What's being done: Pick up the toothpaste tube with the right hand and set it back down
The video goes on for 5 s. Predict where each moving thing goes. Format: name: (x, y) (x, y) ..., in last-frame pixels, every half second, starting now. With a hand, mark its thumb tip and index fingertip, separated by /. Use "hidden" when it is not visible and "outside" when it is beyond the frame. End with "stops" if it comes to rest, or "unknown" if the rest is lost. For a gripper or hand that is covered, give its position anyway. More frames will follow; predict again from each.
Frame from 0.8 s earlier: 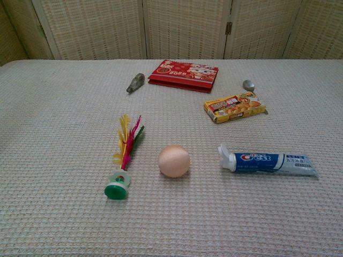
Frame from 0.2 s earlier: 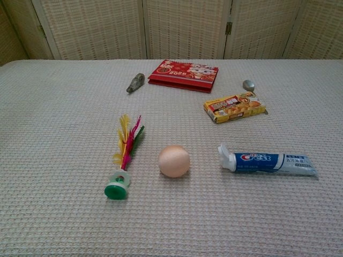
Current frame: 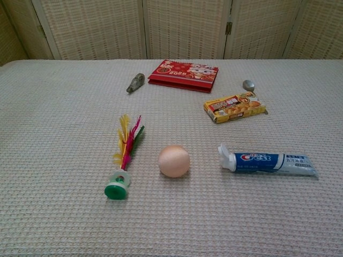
blue and white Crest toothpaste tube: (267, 163) (267, 163) (267, 163) (266, 162) (265, 152) (247, 96) (220, 76) (211, 80) (207, 76) (208, 75) (209, 86)
left robot hand: outside outside outside outside outside (32, 95)/(56, 55) (71, 92)/(128, 55) (96, 105)/(152, 70) (95, 115)/(147, 81) (89, 113)/(140, 72) (81, 84)/(102, 28)
right robot hand: outside (308, 167)/(281, 129) (276, 173)/(256, 147) (265, 170)/(250, 153) (259, 156)/(247, 141) (242, 101)/(226, 87) (215, 81)/(199, 66) (204, 85)/(189, 72) (200, 81)/(186, 67) (202, 79)/(188, 65) (206, 90)/(193, 73)

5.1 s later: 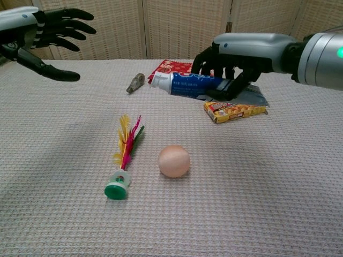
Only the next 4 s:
blue and white Crest toothpaste tube: (209, 89) (180, 110) (139, 107) (124, 99) (118, 100) (156, 107) (207, 138) (216, 146) (216, 146)
left robot hand: (79, 77)/(93, 18) (77, 14)/(101, 9) (99, 11)/(124, 19) (122, 17)/(142, 21) (129, 8)/(150, 13) (94, 14)/(119, 20) (67, 42)/(86, 39) (30, 82)/(35, 41) outside
right robot hand: (207, 93)/(193, 75) (178, 115)/(168, 94) (139, 114)/(130, 90) (123, 103)/(118, 80) (116, 105)/(113, 81) (154, 111)/(145, 89) (210, 133)/(189, 106) (282, 99)/(246, 70) outside

